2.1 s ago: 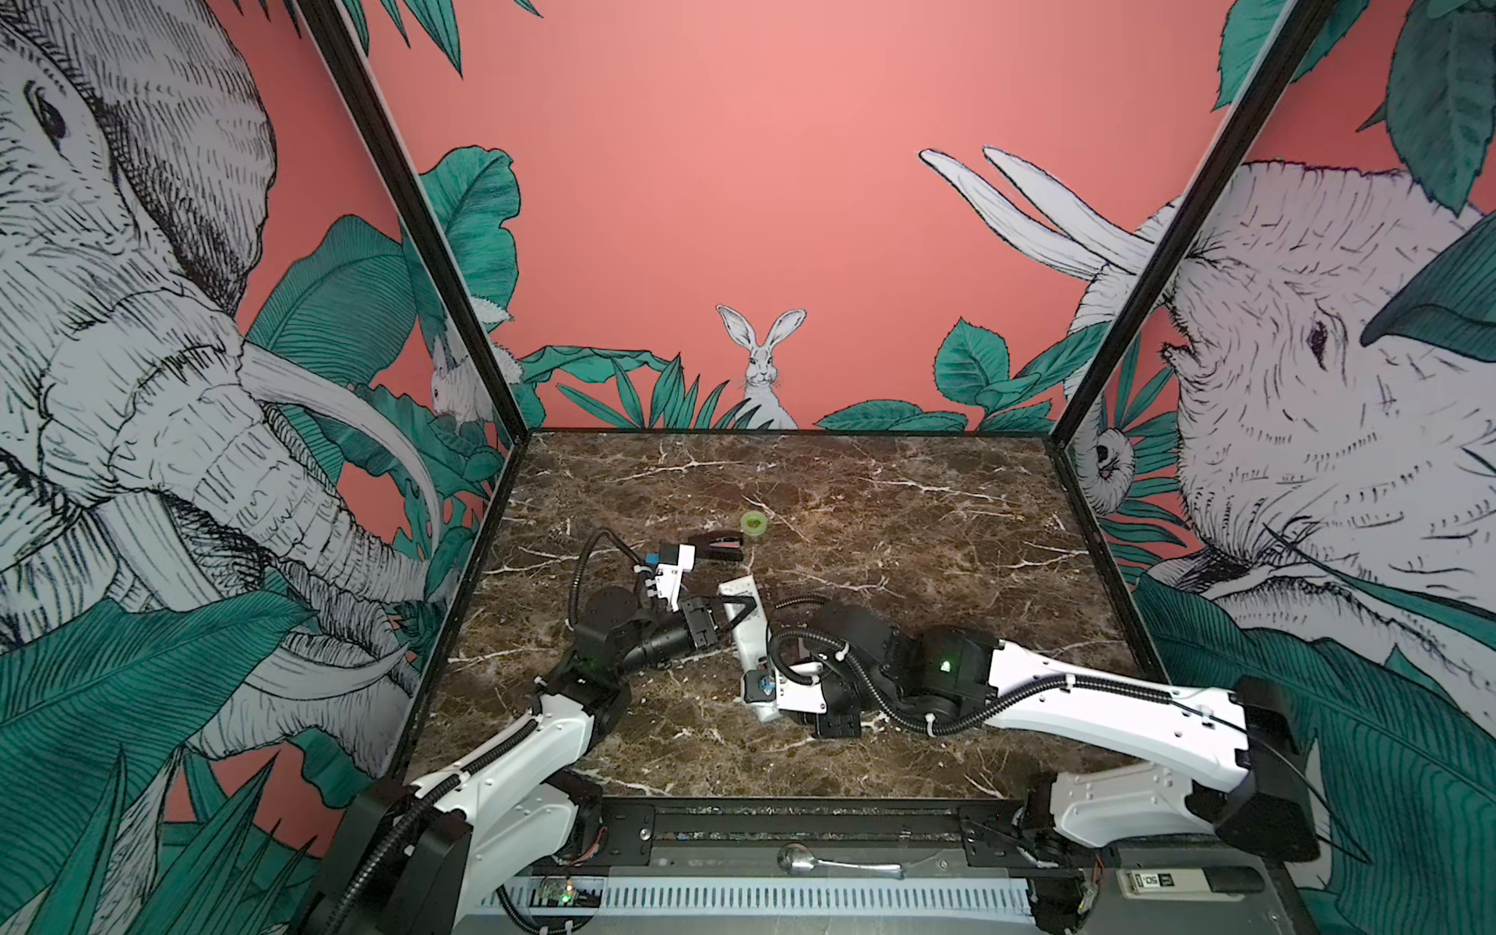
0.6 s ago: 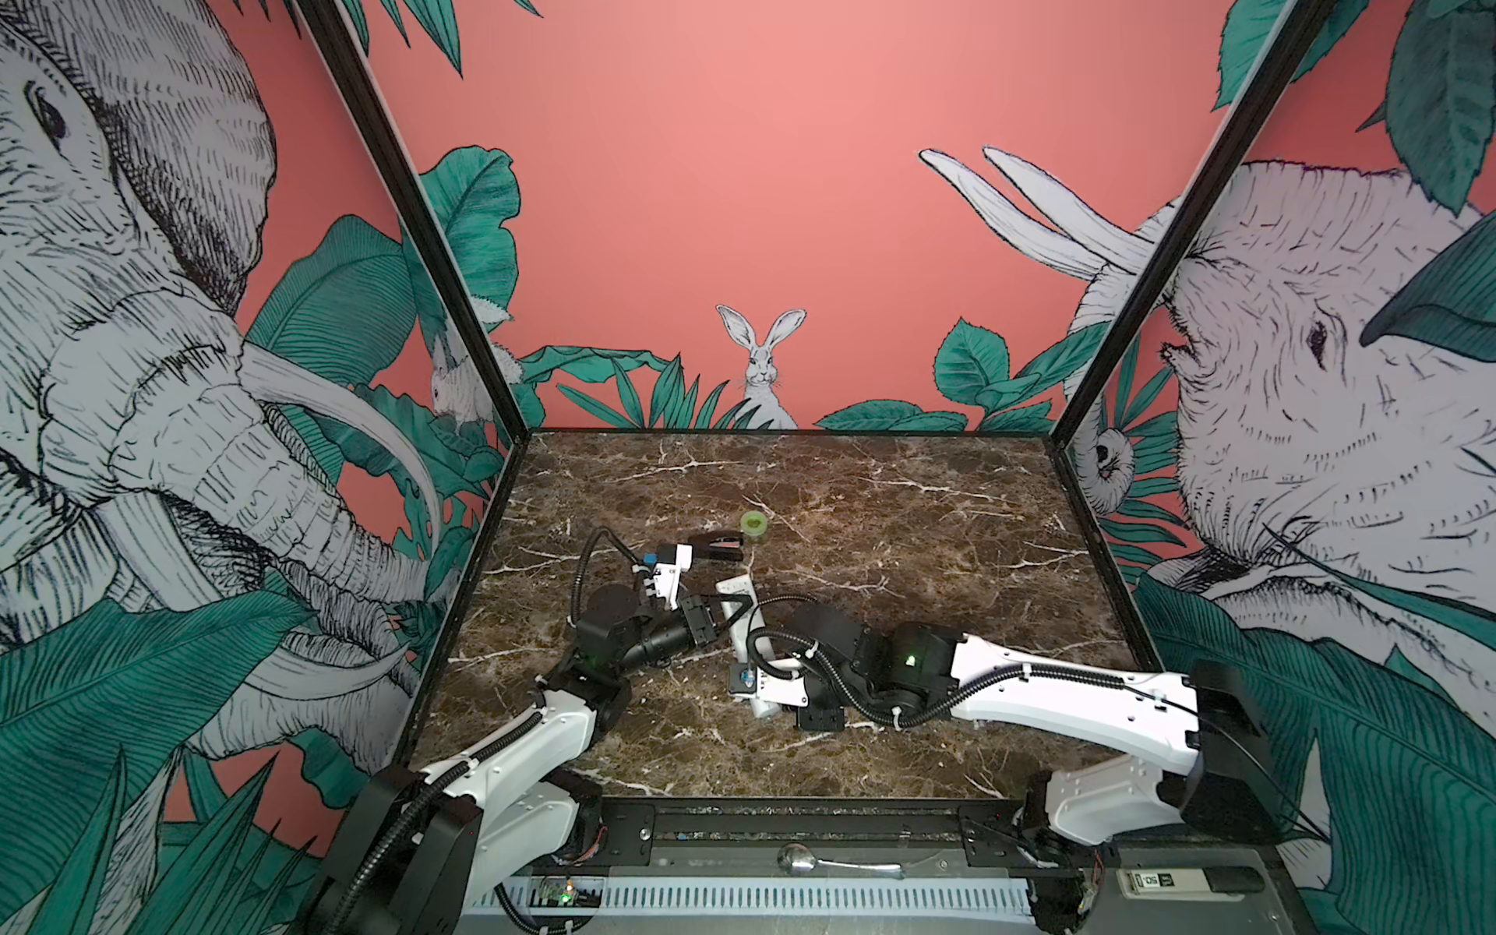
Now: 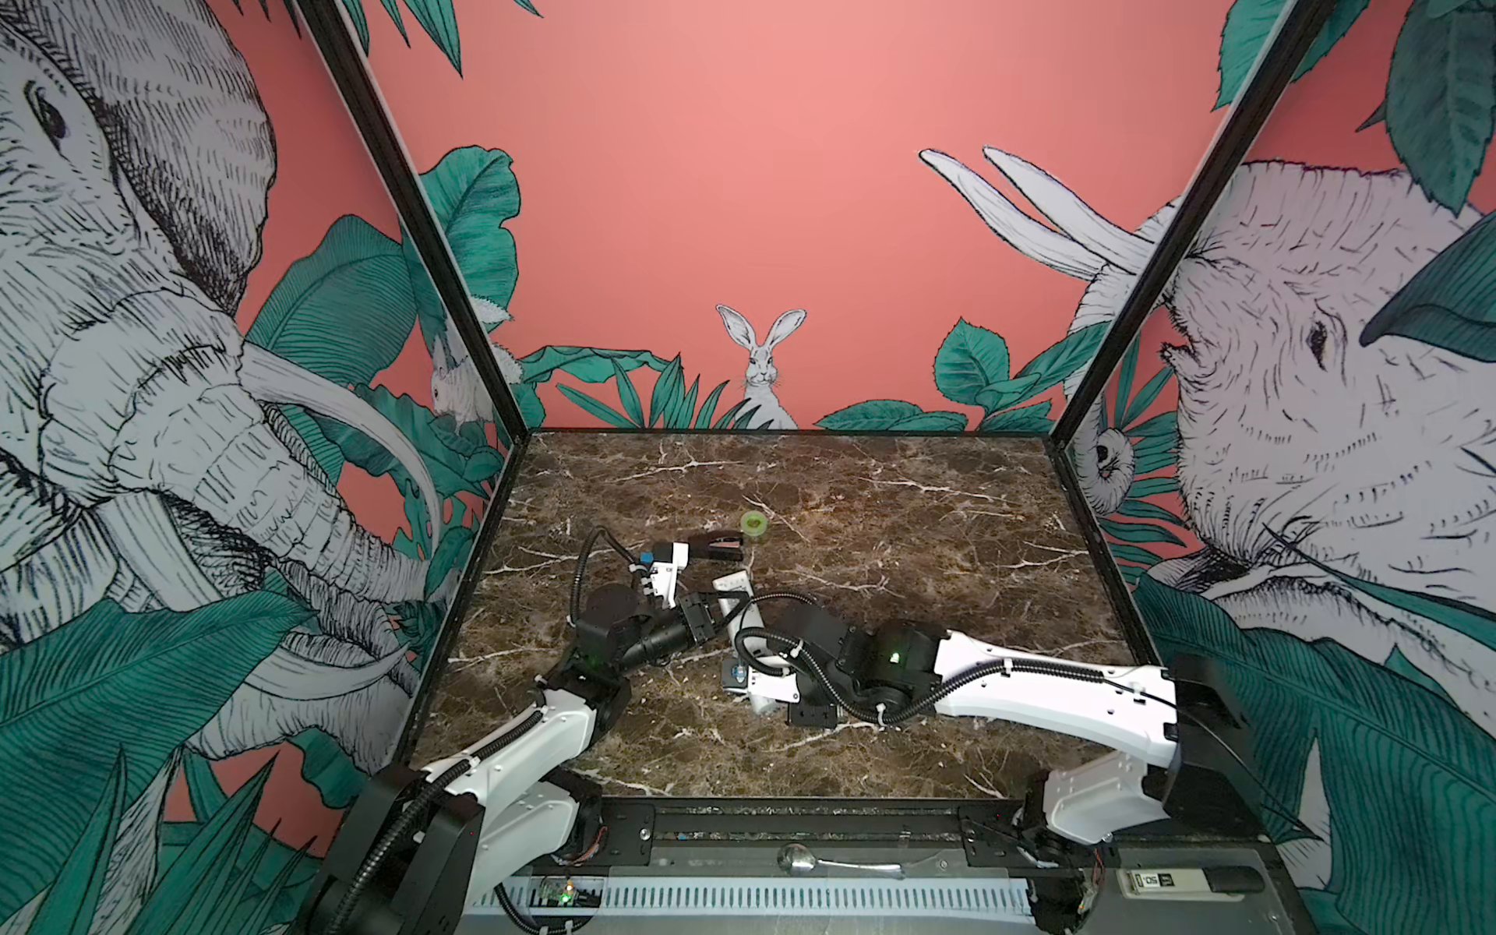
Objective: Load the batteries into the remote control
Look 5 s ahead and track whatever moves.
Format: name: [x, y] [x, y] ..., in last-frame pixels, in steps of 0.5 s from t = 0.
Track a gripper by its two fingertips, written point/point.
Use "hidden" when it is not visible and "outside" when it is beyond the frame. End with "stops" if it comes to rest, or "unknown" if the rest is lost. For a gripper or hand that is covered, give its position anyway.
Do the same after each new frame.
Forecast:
white remote control: [746, 643] [746, 643] [741, 644] [736, 645] [727, 652] [719, 657] [711, 663] [708, 668] stops
orange battery: hidden hidden hidden [755, 678] [746, 680] [736, 688] [729, 694] [724, 698] stops
robot's left gripper: [747, 602]/[750, 599] [746, 600]/[749, 598] [742, 603]/[745, 600] [729, 604]/[733, 601] [717, 613]/[722, 610] [711, 617]/[716, 615] [705, 624]/[711, 623] [701, 628]/[708, 628] stops
robot's right gripper: [774, 689]/[775, 683] [772, 684]/[772, 682] [768, 691]/[769, 672] [769, 689]/[773, 662] [781, 648]/[794, 628] [794, 643]/[821, 623] [793, 642]/[827, 622] [792, 635]/[825, 618] [792, 633]/[822, 619] [792, 636]/[819, 623] [788, 637]/[810, 626]

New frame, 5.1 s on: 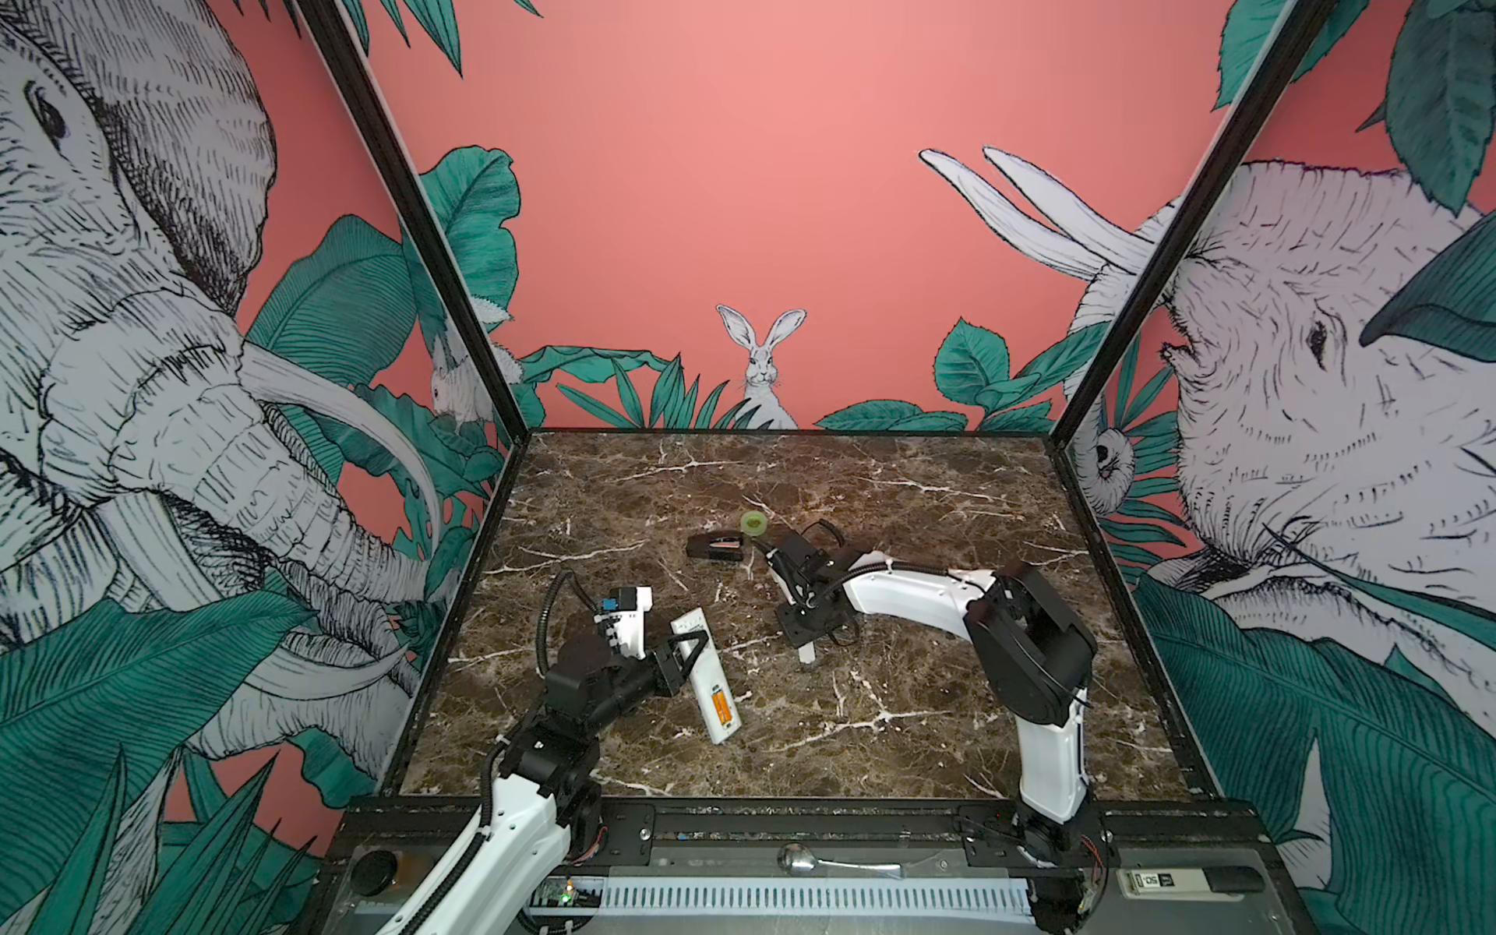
robot's right gripper: [787, 636]/[809, 626] [780, 633]/[800, 624] [783, 637]/[802, 626] [784, 637]/[801, 628] [785, 637]/[799, 629] [786, 636]/[797, 629] [778, 632]/[790, 625] [771, 622]/[782, 614] [763, 624]/[774, 616] [736, 633]/[748, 624] [723, 652]/[733, 642]

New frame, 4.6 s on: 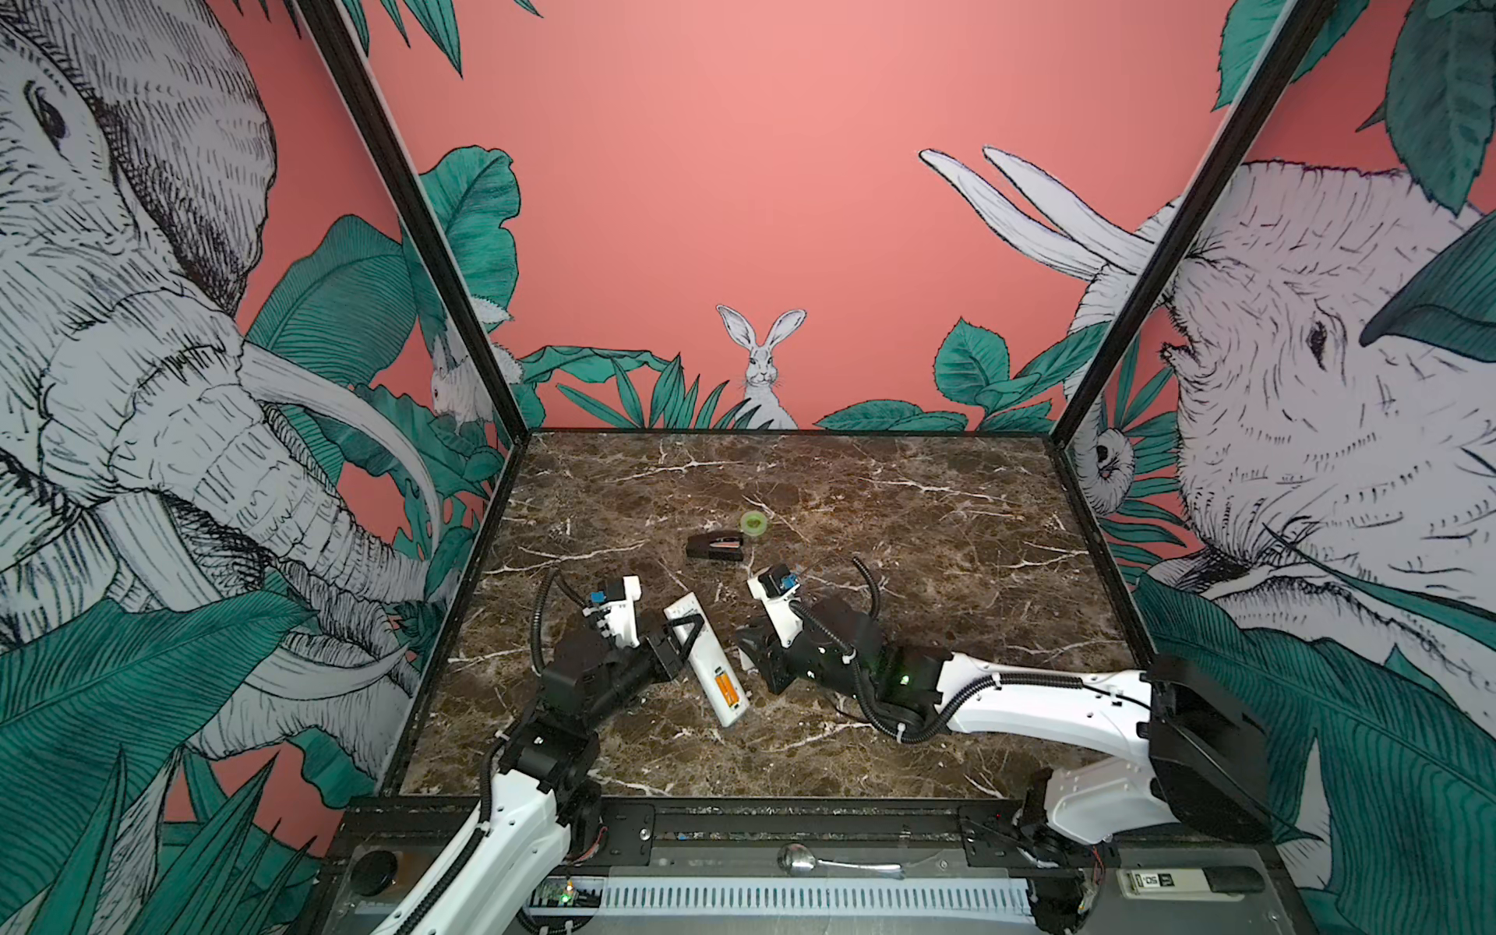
robot's right gripper: [733, 634]/[744, 626] [721, 655]/[731, 645] [717, 661]/[728, 651] [717, 664]/[728, 655] [719, 667]/[729, 658] [717, 669]/[728, 659] [714, 671]/[730, 656] [714, 674]/[735, 654] [723, 684]/[744, 657] [739, 682]/[760, 656] [735, 684]/[757, 659]

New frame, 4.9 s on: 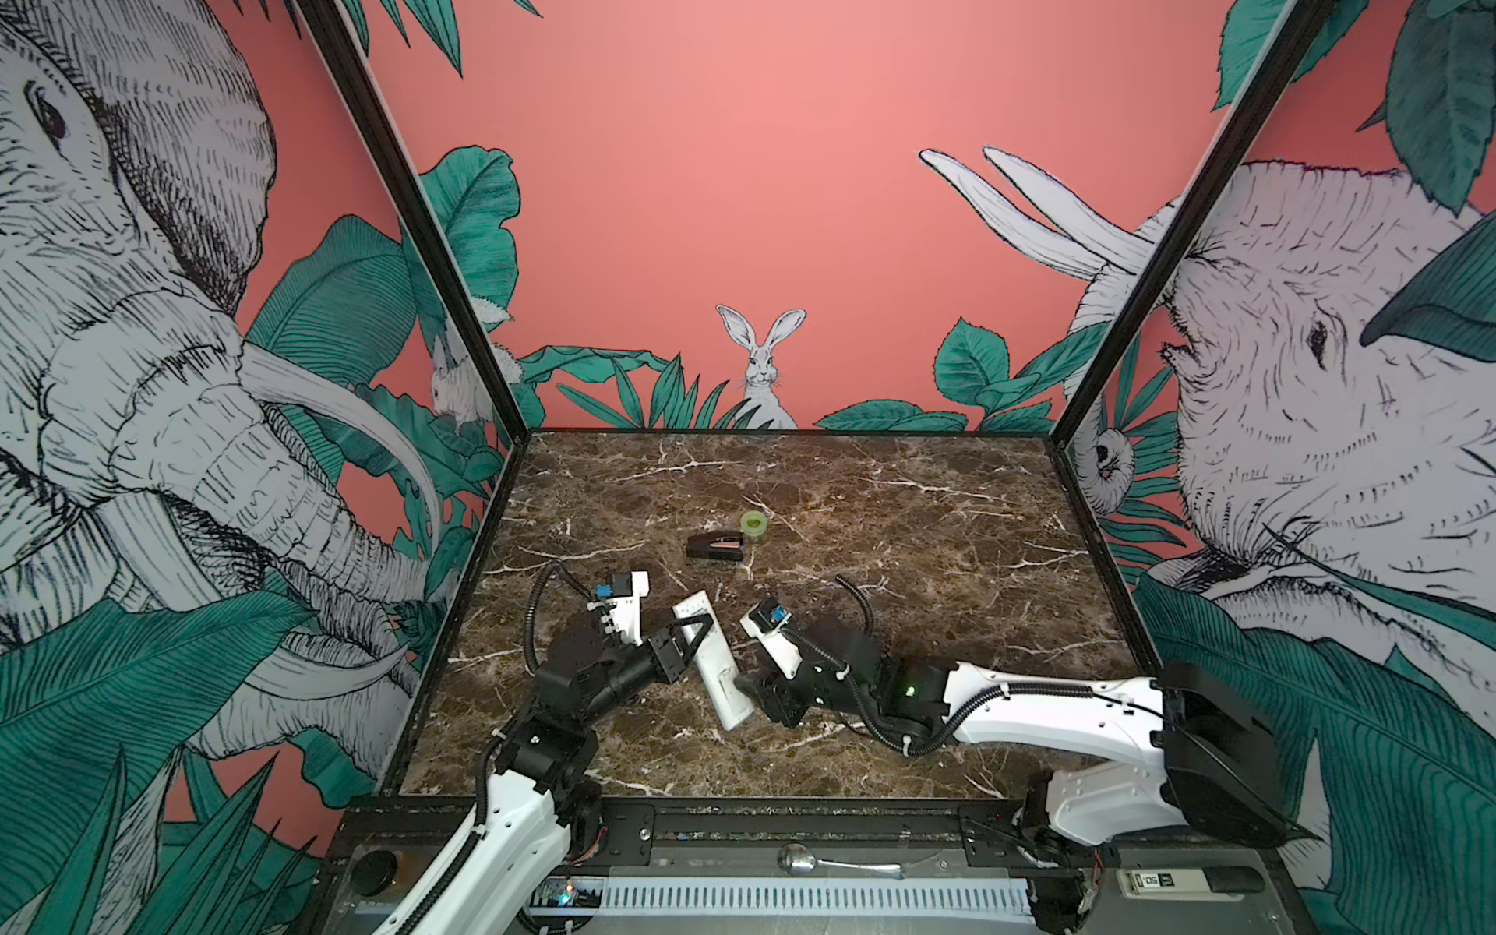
white remote control: [713, 659] [711, 658] [709, 657] [704, 655] [697, 652] [697, 651] [697, 650] [707, 643] [726, 625] stops
white battery cover: [729, 692] [726, 691] [723, 690] [718, 688] [711, 685] hidden hidden hidden hidden [745, 656] [748, 661]
robot's right gripper: [736, 683]/[757, 658] [730, 683]/[752, 658] [729, 678]/[751, 655] [727, 684]/[757, 654] [700, 682]/[733, 650] [697, 689]/[729, 661] [699, 687]/[720, 667] [704, 684]/[726, 665] [724, 663]/[744, 644] [735, 664]/[750, 643] [730, 678]/[736, 653]

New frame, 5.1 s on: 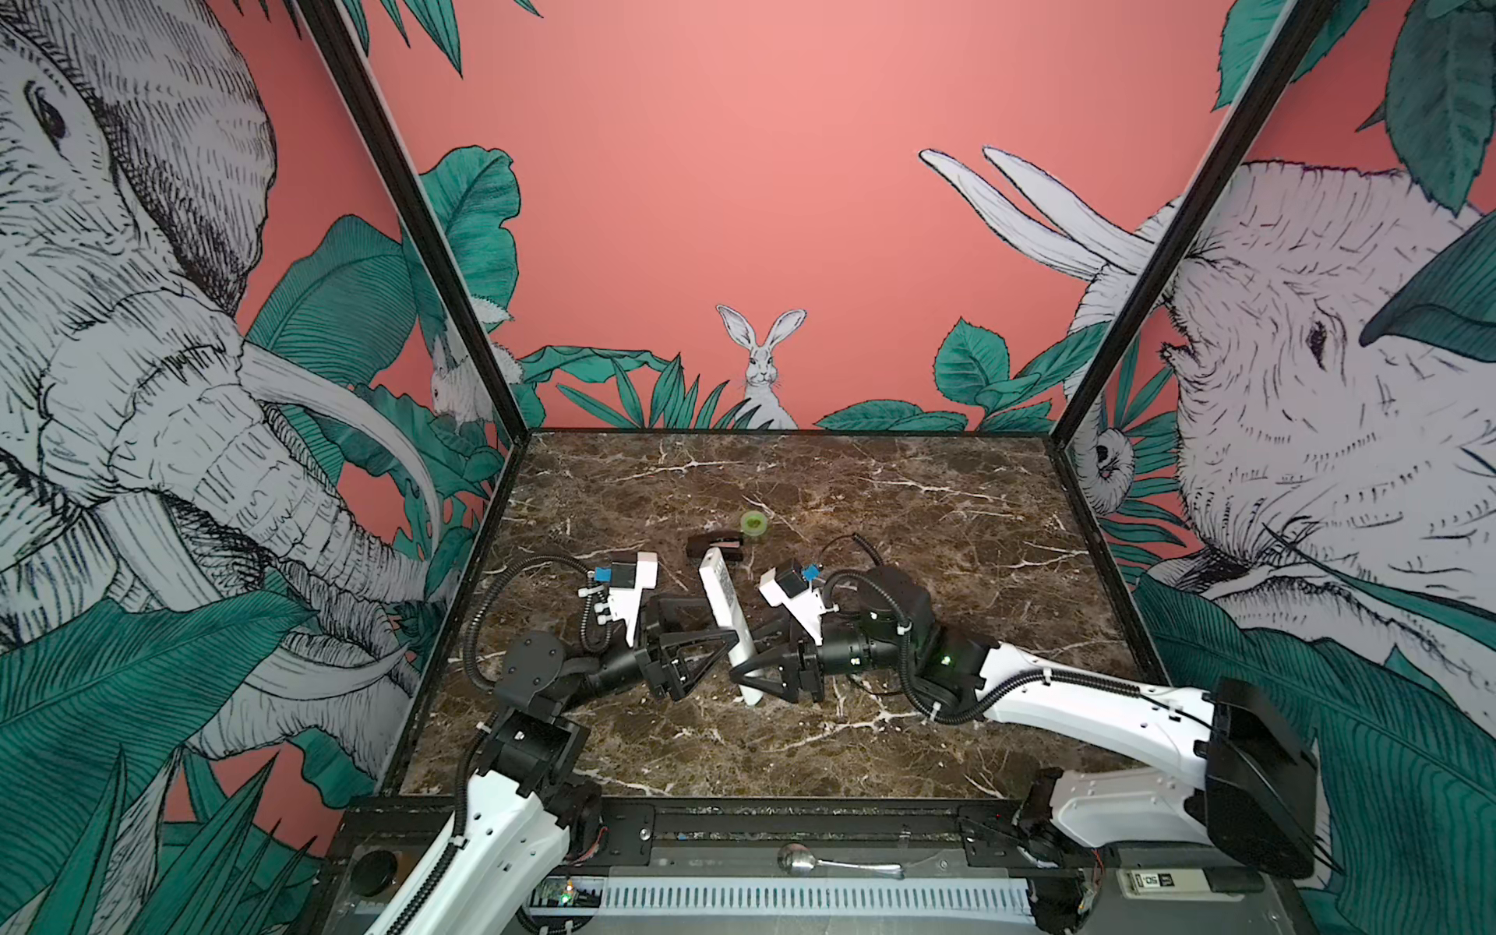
white remote control: [732, 624] [734, 626] [736, 628] [739, 629] [734, 615] [713, 610] [697, 629] [687, 645] [689, 659] [693, 665] [697, 669]
robot's left gripper: [728, 604]/[737, 634] [748, 615]/[756, 647] [750, 619]/[755, 641] [751, 618]/[757, 639] [741, 606]/[754, 622] [712, 604]/[736, 610] [685, 634]/[714, 635] [675, 648]/[705, 646] [678, 659]/[708, 656] stops
robot's right gripper: [732, 675]/[736, 650] [737, 675]/[735, 649] [739, 682]/[735, 657] [740, 686]/[735, 654] [745, 691]/[747, 642] [789, 646]/[819, 597] [825, 635]/[871, 599] [818, 648]/[864, 615] stops

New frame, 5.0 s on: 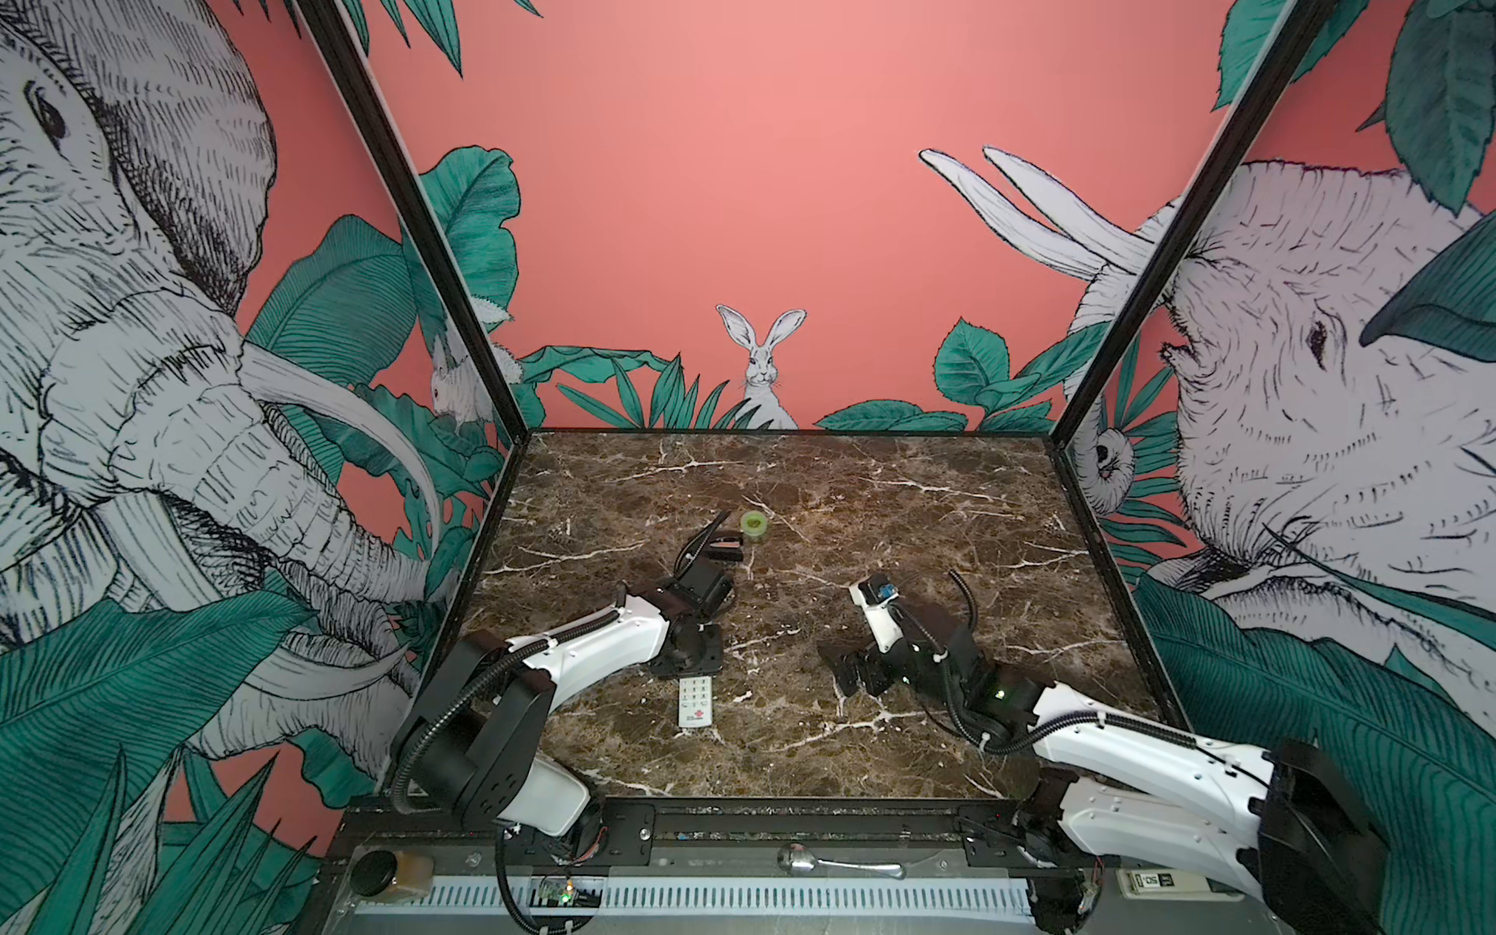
robot's left gripper: [683, 668]/[713, 665] [684, 669]/[714, 666] [684, 669]/[714, 666] [685, 668]/[715, 664] [684, 665]/[720, 660] [678, 653]/[724, 647] [639, 614]/[697, 609] [572, 581]/[639, 574] [563, 560]/[626, 560] stops
robot's right gripper: [821, 647]/[868, 616] [823, 648]/[869, 618] [824, 645]/[870, 616] [825, 648]/[871, 619] [827, 646]/[873, 617] [832, 641]/[880, 615] [900, 604]/[961, 593] [969, 586]/[1035, 594] [978, 586]/[1043, 590] [974, 571]/[1039, 575] [967, 563]/[1030, 565]

